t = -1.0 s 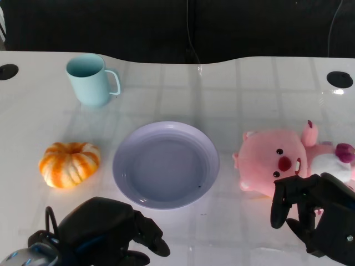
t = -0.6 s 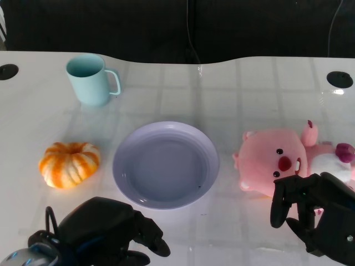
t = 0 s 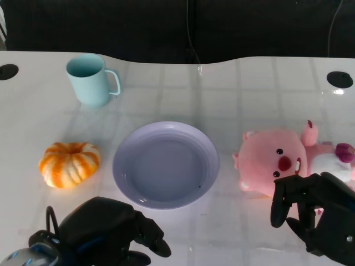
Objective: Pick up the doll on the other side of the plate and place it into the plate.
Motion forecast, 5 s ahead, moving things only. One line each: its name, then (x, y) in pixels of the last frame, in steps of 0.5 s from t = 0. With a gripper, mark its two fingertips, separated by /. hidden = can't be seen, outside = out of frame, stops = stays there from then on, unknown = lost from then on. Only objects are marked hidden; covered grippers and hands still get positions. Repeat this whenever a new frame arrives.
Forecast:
pink plush doll: (295, 164) (295, 164) (295, 164) (295, 164) (295, 160) (294, 153) (294, 145) (291, 144) (270, 119) (213, 106) (170, 122)
left gripper: (149, 261)/(169, 254) (149, 261)/(169, 254) (149, 261)/(168, 254) (149, 260)/(168, 254) (149, 261)/(169, 255) (150, 263)/(170, 257) (152, 264)/(171, 259) (152, 264)/(171, 259) (152, 265)/(171, 260) (154, 265)/(174, 262) (158, 265)/(178, 263)
right gripper: (287, 219)/(276, 226) (286, 209)/(269, 202) (294, 197)/(284, 156) (302, 191)/(299, 133) (306, 186)/(307, 132) (306, 178)/(309, 131) (305, 169)/(310, 130) (303, 167)/(306, 129) (284, 144)/(290, 99) (231, 134)/(239, 85) (191, 148)/(194, 101)

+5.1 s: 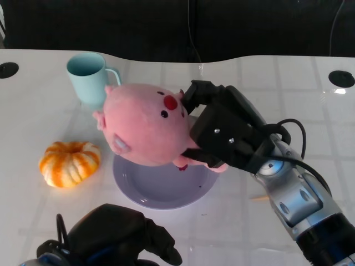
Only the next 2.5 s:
pink plush doll: (160, 128) (178, 162) (175, 163) stops
left gripper: (160, 265)/(180, 263) (160, 265)/(181, 264) (161, 265)/(182, 263) (162, 265)/(183, 263) (158, 265)/(178, 263) (153, 264)/(172, 258)
right gripper: (183, 154)/(184, 106) (187, 152)/(176, 120) (197, 144)/(183, 111) (237, 164)/(219, 129) (281, 202)/(260, 183) (290, 217)/(272, 218)

